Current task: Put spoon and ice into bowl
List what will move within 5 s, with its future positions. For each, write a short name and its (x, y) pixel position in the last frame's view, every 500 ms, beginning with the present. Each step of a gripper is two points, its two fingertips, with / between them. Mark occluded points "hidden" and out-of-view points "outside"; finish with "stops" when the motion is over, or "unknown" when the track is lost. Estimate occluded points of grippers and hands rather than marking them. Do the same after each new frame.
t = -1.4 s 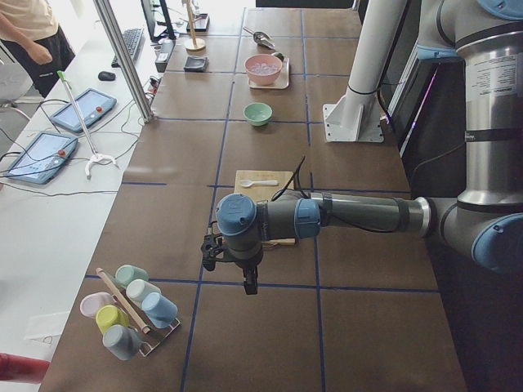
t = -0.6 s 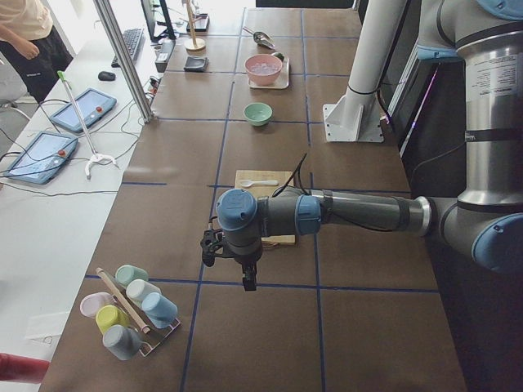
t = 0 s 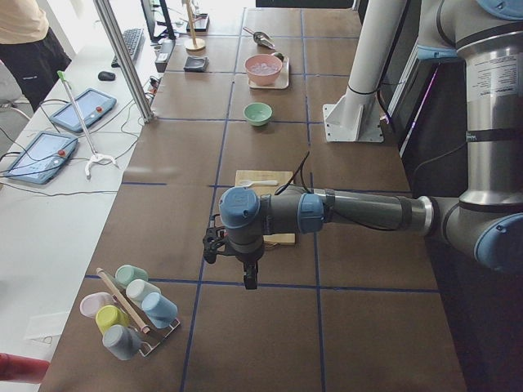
robot's left gripper: (254, 284)/(255, 254) (253, 282)/(255, 252) (245, 248)/(250, 222) (247, 212)/(248, 190) (258, 190)/(258, 173) (263, 191)/(263, 175) (263, 191)/(262, 176) (262, 191)/(262, 177) (261, 190)/(261, 178) (261, 188)/(261, 181) (261, 183)/(261, 180)

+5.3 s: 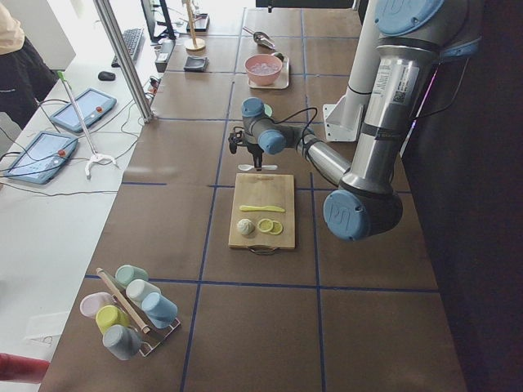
white plastic spoon: (257, 167) (261, 133) (264, 108) stops
robot's left gripper: (260, 170)/(260, 167) (260, 128)/(259, 125) (268, 110)/(267, 107) (268, 111)/(267, 107) (267, 111)/(265, 100) (268, 112)/(265, 95) (268, 115)/(265, 98) stops
robot's right gripper: (271, 13)/(273, 9) (271, 13)/(273, 9) (271, 13)/(273, 9) (271, 12)/(272, 9) (271, 13)/(272, 10) (263, 25)/(266, 22) (259, 46)/(262, 41) (264, 62)/(265, 56) (264, 68)/(265, 60) stops

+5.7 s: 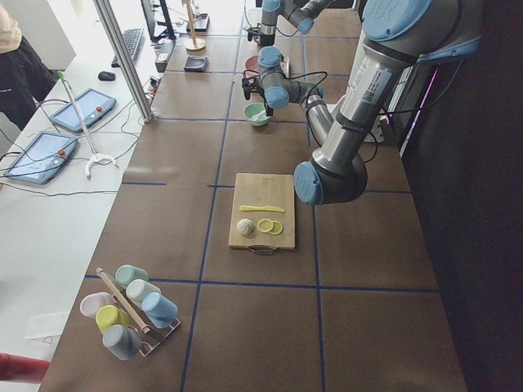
robot's left gripper: (268, 116)/(265, 99) (269, 116)/(266, 98) (270, 117)/(267, 99) (269, 118)/(266, 100) (268, 118)/(265, 100) (267, 127)/(263, 108) (263, 157)/(265, 138) (258, 191)/(266, 171) (242, 240)/(253, 217) (241, 276)/(248, 249) (241, 282)/(245, 252)
robot's right gripper: (265, 68)/(265, 66) (262, 71)/(262, 69) (259, 92)/(261, 90) (253, 105)/(255, 103) (252, 107)/(256, 101) (251, 80)/(257, 75) (257, 45)/(261, 40) (268, 24)/(270, 19) (276, 9)/(275, 3) (279, 5)/outside (280, 6)/outside

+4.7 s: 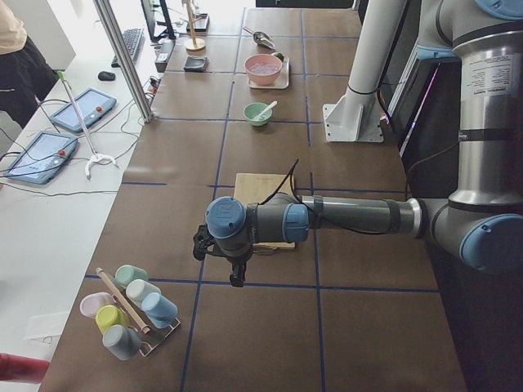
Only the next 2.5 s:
robot's left gripper: (242, 279)/(247, 250) (239, 290)/(243, 260) stops

